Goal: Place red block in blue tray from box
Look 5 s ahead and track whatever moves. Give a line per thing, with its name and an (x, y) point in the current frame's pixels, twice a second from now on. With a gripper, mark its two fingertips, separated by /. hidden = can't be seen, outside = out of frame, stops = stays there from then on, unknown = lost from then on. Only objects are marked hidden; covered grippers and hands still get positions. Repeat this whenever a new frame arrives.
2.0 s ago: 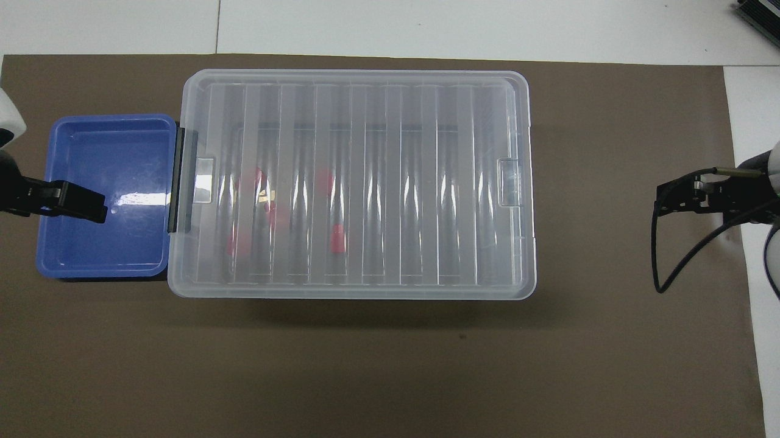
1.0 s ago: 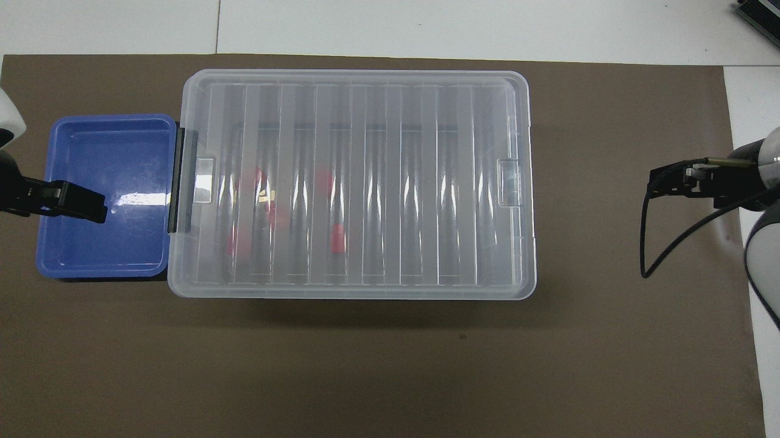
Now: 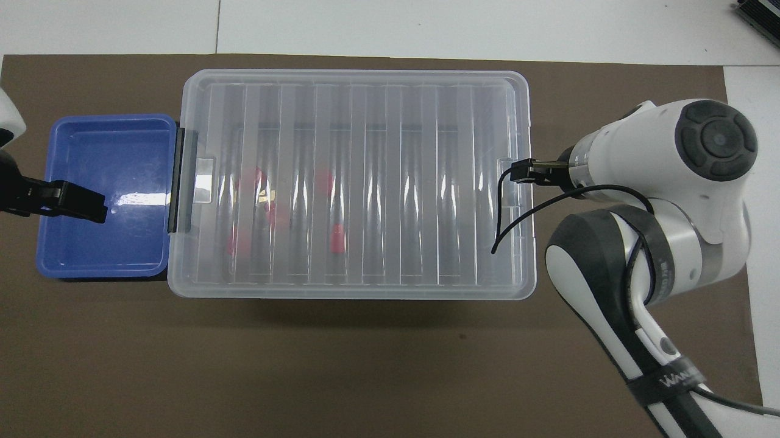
clear ribbed plastic lid: (355, 184) (357, 184) (379, 184) (432, 185) (474, 187) (487, 187) stops
robot's left gripper: (97, 213)/(25, 208) (97, 213)/(25, 208) (97, 213)/(25, 208) (103, 213)/(32, 206) (135, 199)/(64, 214) (168, 213)/(108, 253) (213, 186)/(169, 228) (260, 160)/(223, 195) (261, 177)/(226, 208) (293, 204)/(256, 225) (293, 208)/(256, 227)
robot's right gripper: (572, 182)/(521, 177) (567, 194)/(517, 189) (593, 197)/(544, 196) (647, 195)/(597, 199) (687, 193)/(639, 205) (697, 188)/(648, 200) (687, 187)/(629, 182) (731, 187)/(666, 173) (739, 193)/(673, 178) stops

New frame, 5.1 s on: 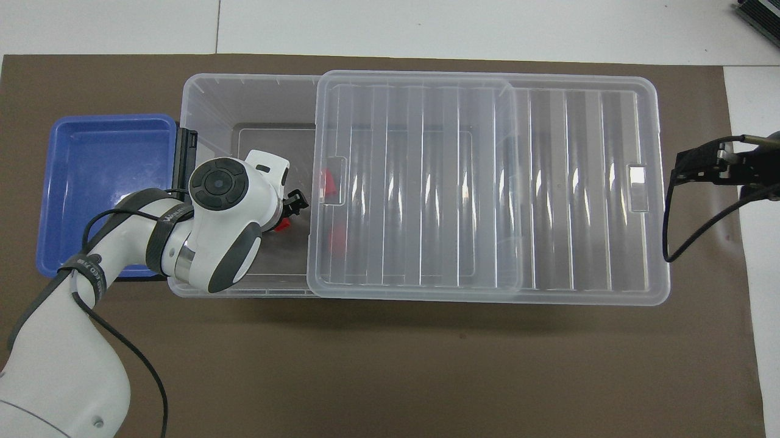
red block: (277, 217) (244, 207) (173, 192) (79, 196) (103, 211) (117, 216) (127, 219) stops
robot's left gripper: (292, 208)/(256, 226) (268, 211)/(253, 219) (179, 191)/(160, 201) (89, 197)/(70, 199) (108, 214)/(91, 214) (117, 207)/(100, 210) (134, 219)/(118, 221) (142, 218)/(108, 222) (100, 207)/(45, 212) (69, 224)/(2, 228) (111, 222)/(46, 222)
robot's right gripper: (742, 193)/(676, 178) (742, 193)/(676, 178) (742, 193)/(676, 178) (742, 193)/(676, 178) (742, 193)/(676, 178) (742, 193)/(676, 178) (742, 193)/(676, 178) (742, 193)/(676, 178) (740, 194)/(676, 179) (709, 177)/(692, 172) (694, 198)/(694, 198)

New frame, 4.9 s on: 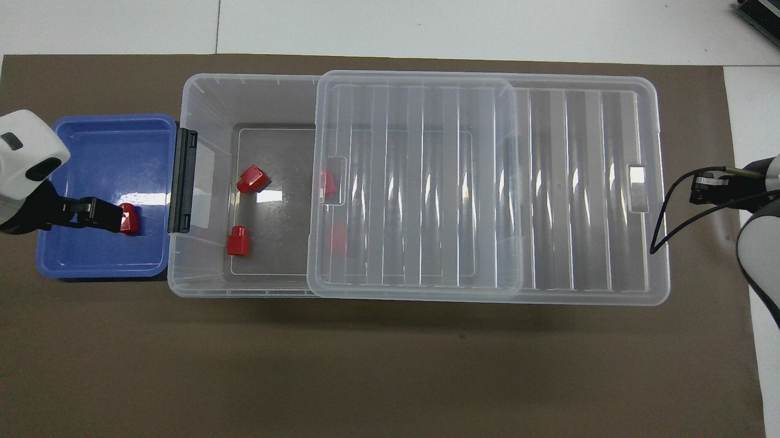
clear ribbed plastic lid: (487, 187) (487, 187) (469, 186) (424, 185) (383, 185) (357, 184) (347, 184) stops
robot's left gripper: (111, 223)/(46, 222) (94, 212)/(27, 213) (120, 205)/(57, 207) (130, 193)/(70, 194) (138, 165)/(77, 164) (143, 165)/(83, 163) (177, 171)/(117, 164) (187, 173)/(127, 166) (165, 174)/(104, 170) (156, 185)/(91, 179) (146, 188)/(82, 184)
robot's right gripper: (696, 196)/(695, 196) (682, 202)/(681, 202) (655, 200)/(654, 200) (603, 202)/(602, 202) (562, 207)/(561, 207) (538, 213)/(538, 213) (535, 211)/(535, 211) (625, 210)/(591, 207) (713, 213)/(650, 206) (744, 200)/(675, 190) (740, 208)/(671, 199)

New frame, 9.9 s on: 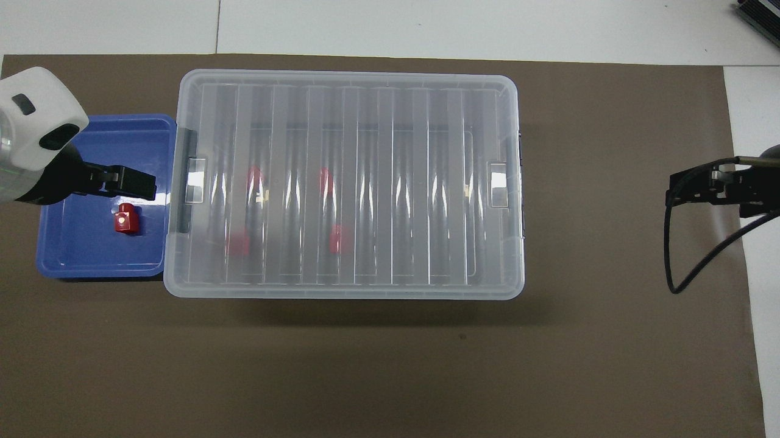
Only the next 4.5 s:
robot's left gripper: (147, 190)/(83, 186) (144, 190)/(80, 186) (133, 188)/(68, 186) (137, 189)/(72, 186) (144, 190)/(79, 186) (137, 189)/(72, 186) (134, 189)/(69, 186) (130, 188)/(64, 186) stops

